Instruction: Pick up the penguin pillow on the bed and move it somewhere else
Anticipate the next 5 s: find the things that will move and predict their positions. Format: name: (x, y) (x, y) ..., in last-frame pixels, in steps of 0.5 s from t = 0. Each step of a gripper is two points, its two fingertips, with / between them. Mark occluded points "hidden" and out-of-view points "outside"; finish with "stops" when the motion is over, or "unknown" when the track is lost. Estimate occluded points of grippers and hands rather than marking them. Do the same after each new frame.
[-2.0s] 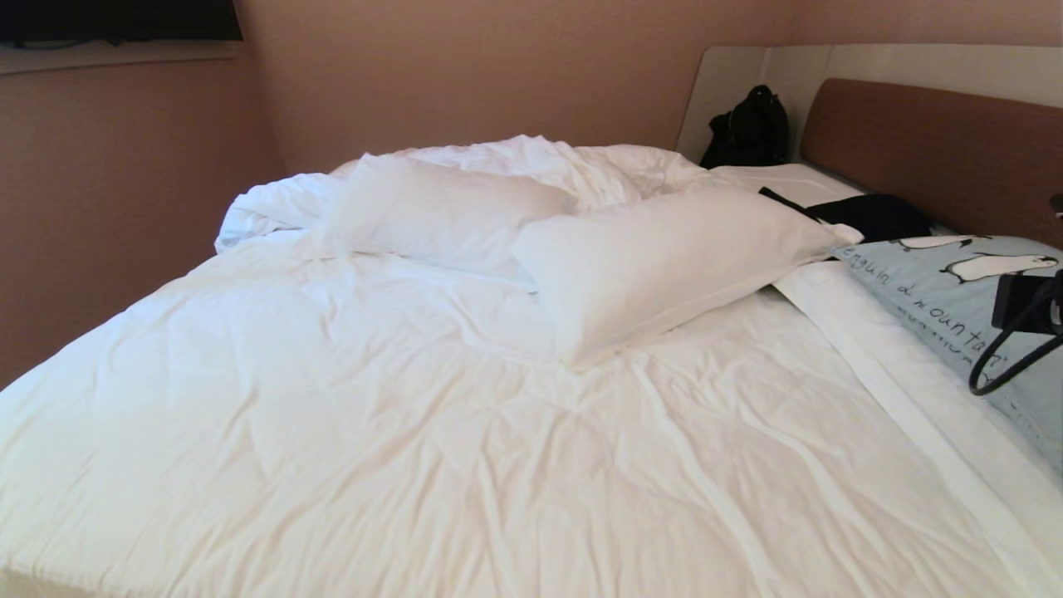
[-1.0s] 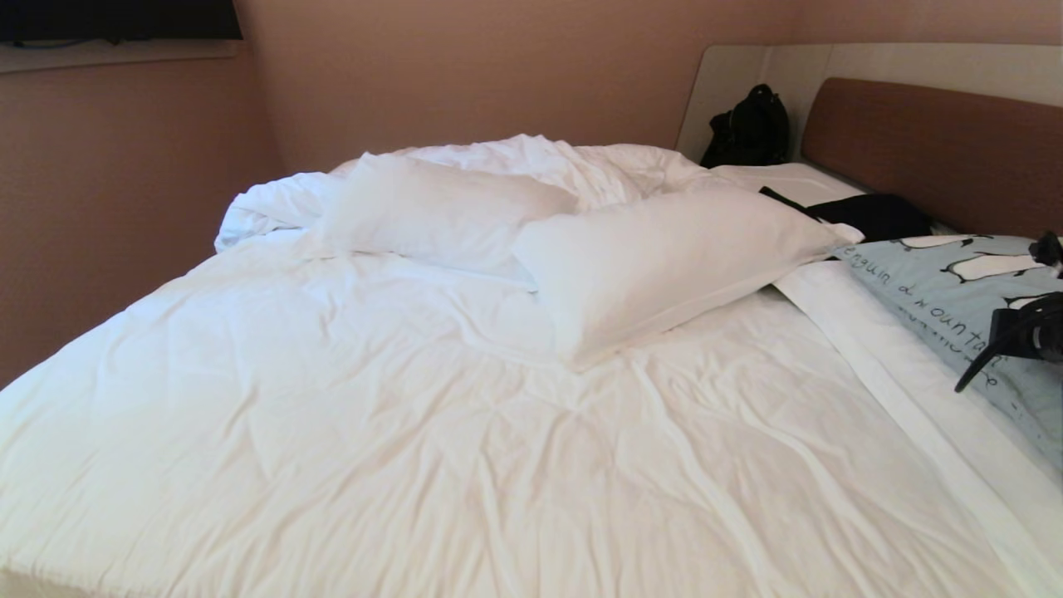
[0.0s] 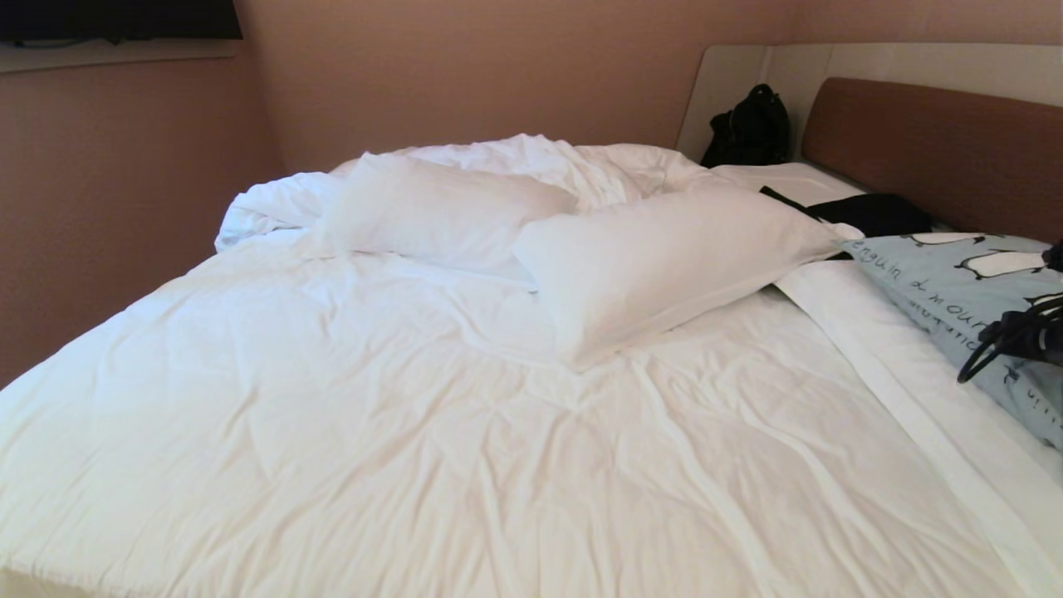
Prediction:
blue penguin pillow: (1003, 316) (1000, 322) (1000, 322) (1000, 322) (1000, 322) (993, 326) (990, 329) (989, 329) (989, 329) (988, 329) (979, 324)
robot's right gripper: (979, 324)/(1060, 337) (999, 303)/outside (1007, 277)/outside (1029, 277)/outside (1002, 309)/outside (963, 343)/(1045, 371) (954, 363)/(1019, 387) (965, 373)/(1000, 386) (969, 362)/(1002, 374) (986, 339)/(987, 340) (976, 287)/(978, 288)

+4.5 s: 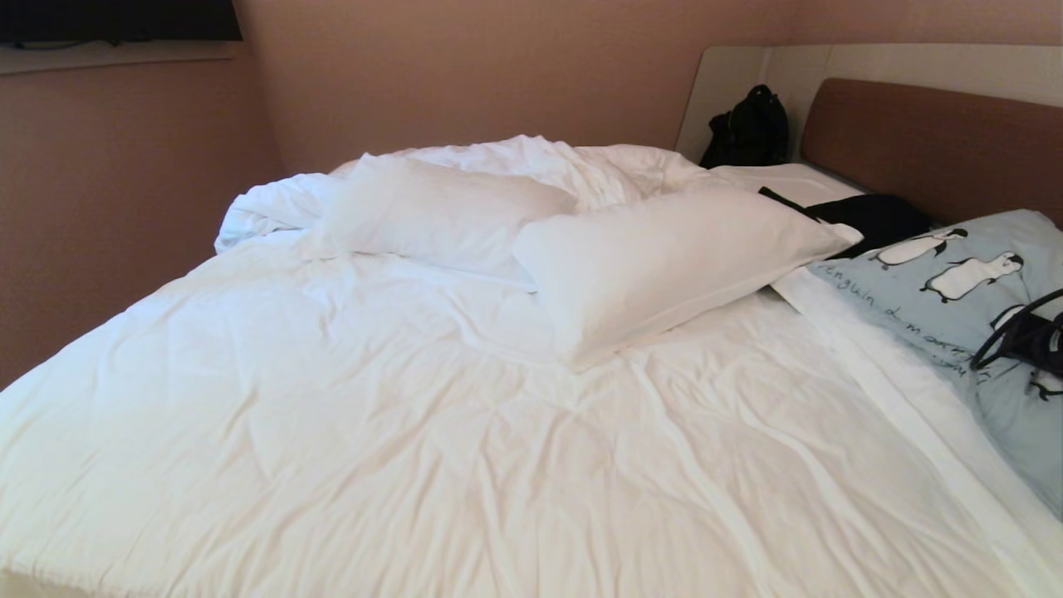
blue penguin pillow: (988, 329) (979, 324) (970, 319) (961, 311) (948, 287) (936, 264) (943, 257) (940, 266) (930, 276) stops
robot's right gripper: (986, 341)/(988, 342) (977, 290)/(979, 291) (972, 248)/(973, 248) (962, 209)/(963, 210) (946, 168)/(947, 169) (964, 153)/(965, 154) (971, 150)/(972, 150) (962, 159)/(963, 160) (947, 169)/(948, 170) stops

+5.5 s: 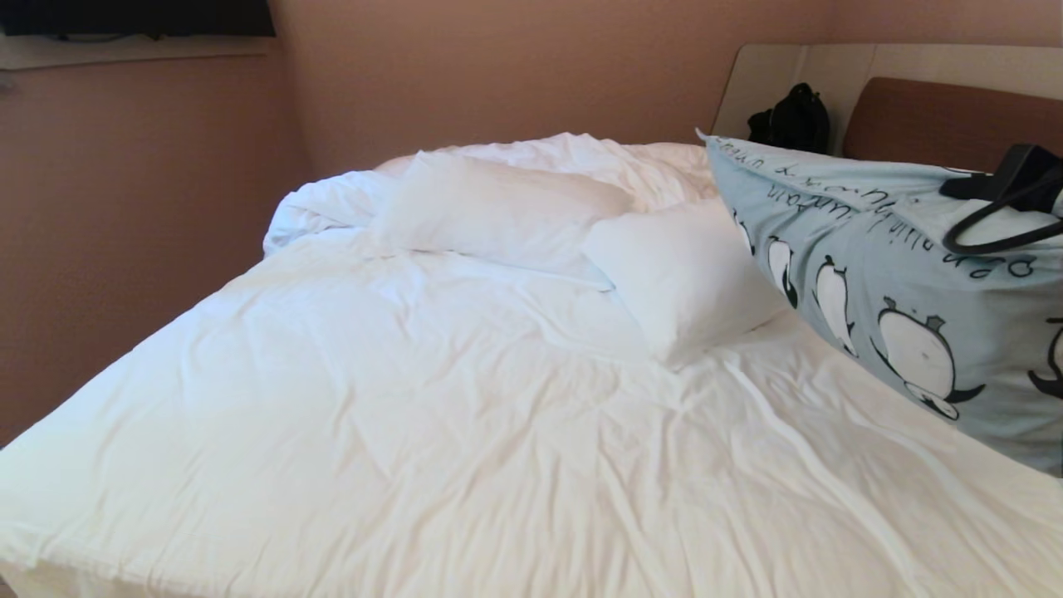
blue penguin pillow: (930, 282) (927, 279) (927, 279) (923, 281) (918, 284) (910, 289) (895, 297) (875, 306) (854, 314) (841, 312) (829, 311)
robot's right gripper: (942, 175)/(943, 175) (942, 173)/(943, 174) (940, 173)/(941, 174) (932, 174)/(933, 175) (926, 175)/(927, 175) (909, 177)/(910, 178) (894, 179)/(895, 179) (854, 186)/(855, 186) (833, 192)/(834, 193) (825, 194)/(826, 195) (802, 196)/(803, 196)

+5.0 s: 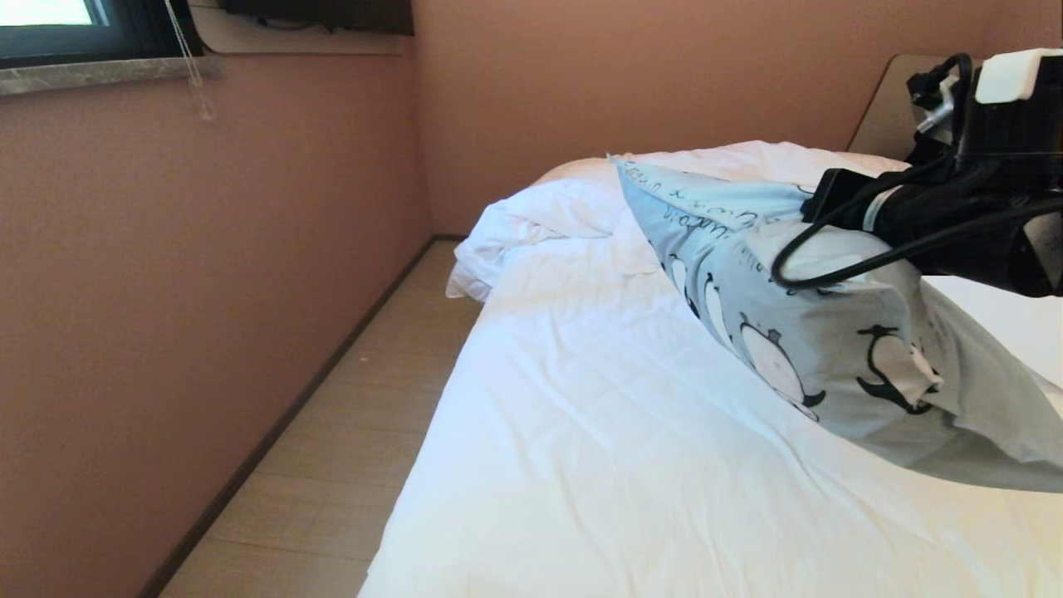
blue penguin pillow: (829, 311) (790, 350) (751, 390) (727, 410) (714, 421) (693, 428) (681, 429) stops
robot's right gripper: (802, 196)/(803, 196) (731, 220)/(732, 220) (708, 260)/(709, 261) (687, 290)/(688, 290) (677, 303)/(678, 303) (649, 305)/(695, 307) (652, 268)/(722, 274) (741, 203)/(741, 203) (805, 187)/(805, 187) (843, 180)/(844, 180) outside

